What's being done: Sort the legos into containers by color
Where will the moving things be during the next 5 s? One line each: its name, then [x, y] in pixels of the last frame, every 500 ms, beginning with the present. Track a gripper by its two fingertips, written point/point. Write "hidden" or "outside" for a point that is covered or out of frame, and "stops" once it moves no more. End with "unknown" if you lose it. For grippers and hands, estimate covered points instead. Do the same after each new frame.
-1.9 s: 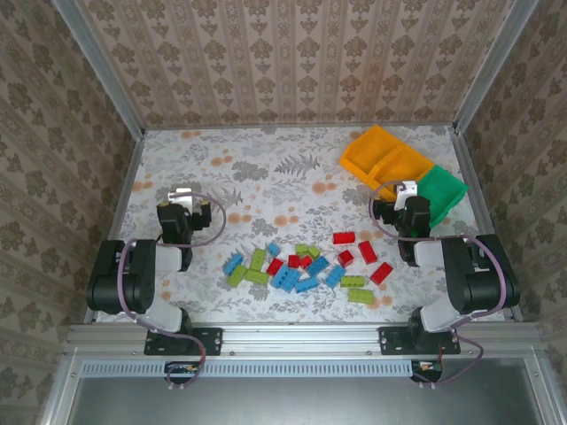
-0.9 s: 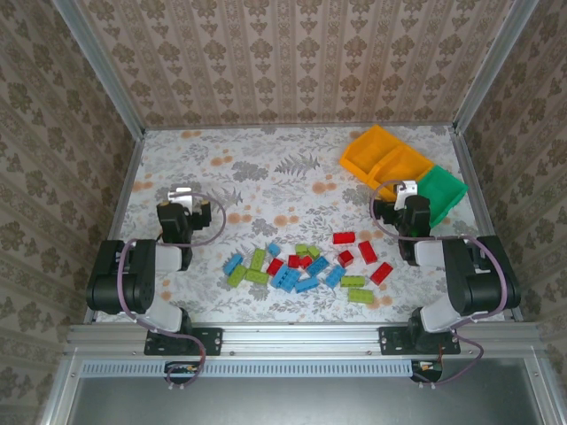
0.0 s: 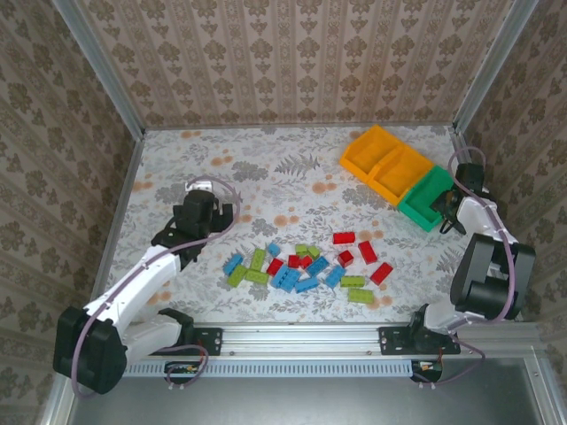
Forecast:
orange and green three-compartment bin: [402, 175] [373, 175] [334, 180] [319, 184] stops
long blue brick: [233, 264] [233, 264] [233, 264] hidden hidden hidden hidden hidden hidden [299, 238] [314, 233]
robot's left gripper: [189, 208]/[223, 208] [198, 219]/[231, 219] [203, 224]/[236, 225] [213, 244]/[245, 246] [217, 261]/[243, 262] [219, 260]/[239, 260] [226, 258]/[238, 258] [230, 257]/[237, 257] [232, 250]/[238, 250] [248, 223]/[253, 224] [286, 197]/[290, 198]
robot's right gripper: [441, 208]/[459, 223] [426, 206]/[431, 209] [384, 196]/[388, 197] [367, 196]/[383, 198] [367, 187]/[387, 190] [371, 189]/[391, 192] [373, 188]/[392, 192] [374, 190]/[393, 194] [374, 191]/[393, 196] [370, 194]/[390, 199] [369, 195]/[389, 201]

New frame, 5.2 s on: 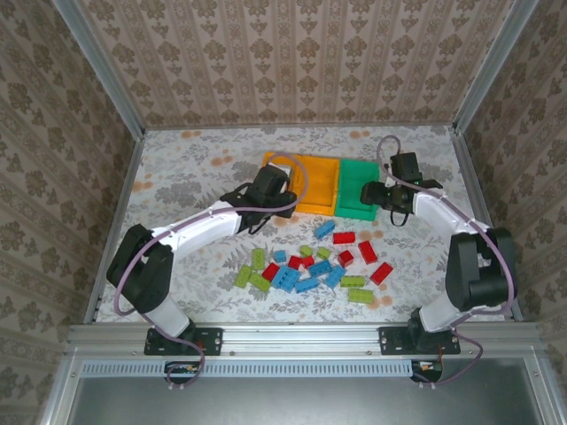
long blue brick: [324, 230] [324, 230] [324, 230] [324, 231] [322, 230] [317, 230] hidden hidden hidden [353, 197] [353, 197]
robot's left gripper: [282, 198]/[290, 200] [236, 218]/[265, 219] [220, 230]/[250, 229] [216, 231]/[246, 230] [216, 230]/[246, 230] [222, 232]/[251, 233] [239, 239]/[268, 247] [253, 243]/[280, 251] [268, 248]/[291, 254] [270, 253]/[288, 255] [274, 252]/[286, 254]
robot's right gripper: [365, 197]/[387, 202] [320, 222]/[343, 223] [309, 229]/[330, 230] [310, 230]/[331, 231] [317, 231]/[325, 232] [320, 215]/[327, 215] [354, 199]/[361, 200] [344, 195]/[365, 197] [350, 215]/[373, 216] [360, 213]/[384, 216] [364, 215]/[389, 218]

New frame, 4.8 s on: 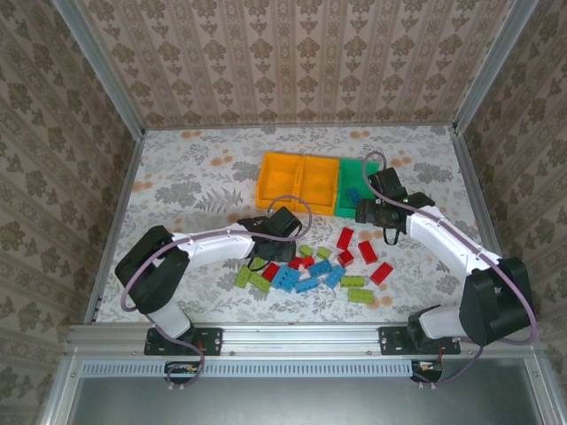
small red brick: [345, 259] [345, 259] [345, 259] [345, 259] hidden hidden hidden hidden hidden hidden [312, 189]
robot's left gripper: [275, 251]/[288, 253] [273, 253]/[286, 254] [272, 257]/[284, 258] [277, 236]/[287, 237] [335, 178]/[343, 181] [345, 182]/[359, 186] [325, 176]/[352, 180] [292, 185]/[319, 185] [267, 196]/[294, 195] [235, 225]/[265, 226] [235, 247]/[265, 251]
robot's right gripper: [363, 213]/[388, 217] [365, 217]/[389, 220] [364, 217]/[389, 220] [364, 222]/[388, 225] [366, 232]/[390, 236] [358, 236]/[380, 238] [338, 259]/[359, 256] [337, 261]/[353, 257] [338, 244]/[346, 242] [318, 186]/[326, 186] [312, 179]/[326, 179]

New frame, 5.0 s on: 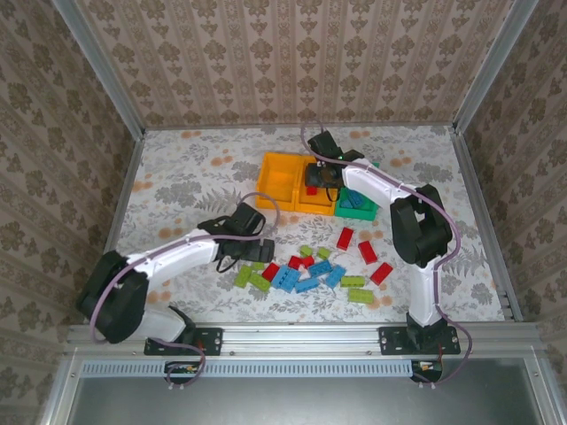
long green brick: [258, 259] [258, 259] [258, 259] [263, 251] [267, 212] [273, 182] [281, 187] stops
robot's left gripper: [235, 247]/[265, 251] [247, 251]/[271, 254] [255, 251]/[266, 253] [261, 241]/[271, 243] [268, 186]/[277, 187] [268, 172]/[279, 173] [263, 174]/[290, 174] [240, 195]/[269, 194] [221, 213]/[250, 211] [215, 241]/[245, 238] [218, 262]/[248, 260]
robot's right gripper: [312, 179]/[326, 179] [313, 179]/[333, 180] [333, 176]/[356, 179] [348, 186]/[372, 189] [357, 207]/[380, 211] [339, 239]/[361, 239] [326, 253]/[344, 247] [319, 257]/[330, 250] [321, 253]/[326, 250] [301, 210]/[307, 208] [281, 180]/[289, 180]

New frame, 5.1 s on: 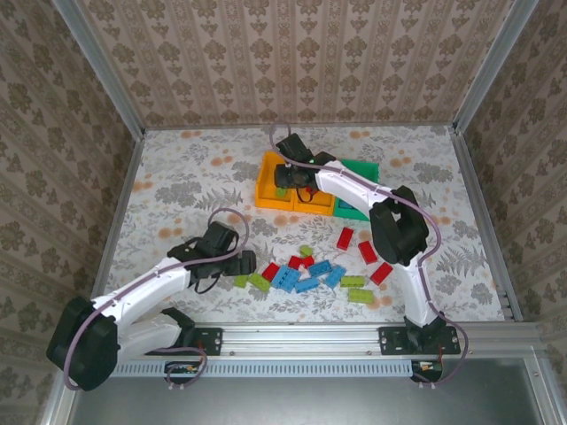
long green brick: [243, 276] hidden hidden hidden hidden hidden hidden hidden hidden [273, 189] [273, 189]
robot's left gripper: [219, 264]/[249, 262] [221, 274]/[248, 273] [220, 284]/[247, 286] [221, 284]/[248, 287] [223, 282]/[246, 285] [230, 280]/[245, 283] [233, 276]/[242, 277] [253, 201]/[262, 202] [267, 180]/[281, 181] [254, 178]/[282, 178] [229, 216]/[258, 215]
robot's right gripper: [281, 179]/[291, 179] [278, 179]/[297, 180] [282, 179]/[302, 180] [288, 180]/[308, 181] [292, 179]/[313, 181] [298, 182]/[319, 184] [301, 178]/[322, 180] [313, 201]/[333, 200] [305, 226]/[325, 223] [299, 245]/[314, 239] [299, 253]/[312, 246]

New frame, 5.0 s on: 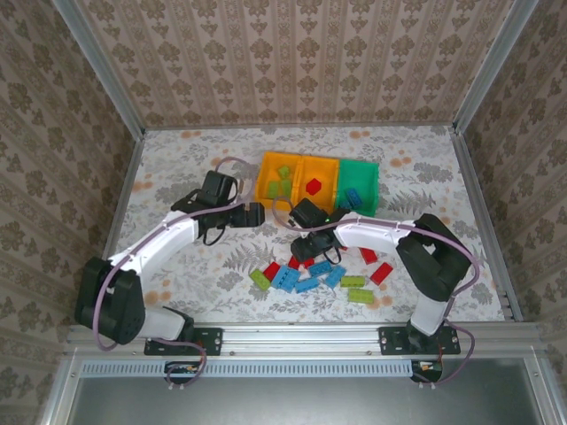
small red brick: [308, 262] [309, 262] [309, 262] [309, 262] hidden hidden hidden hidden [318, 194] hidden [325, 196]
robot's left gripper: [230, 216]/[259, 215] [216, 222]/[246, 219] [214, 247]/[243, 244] [222, 257]/[251, 255] [220, 255]/[250, 253] [221, 254]/[251, 253] [221, 254]/[250, 252] [221, 255]/[251, 253] [224, 257]/[254, 256] [227, 259]/[256, 260] [235, 258]/[264, 260]
robot's right gripper: [299, 253]/[312, 246] [303, 250]/[310, 246] [281, 188]/[288, 187] [274, 179]/[294, 177] [303, 240]/[324, 233] [299, 263]/[318, 255] [304, 264]/[314, 260] [310, 218]/[320, 216] [313, 187]/[325, 186] [318, 197]/[342, 198] [335, 229]/[356, 233]

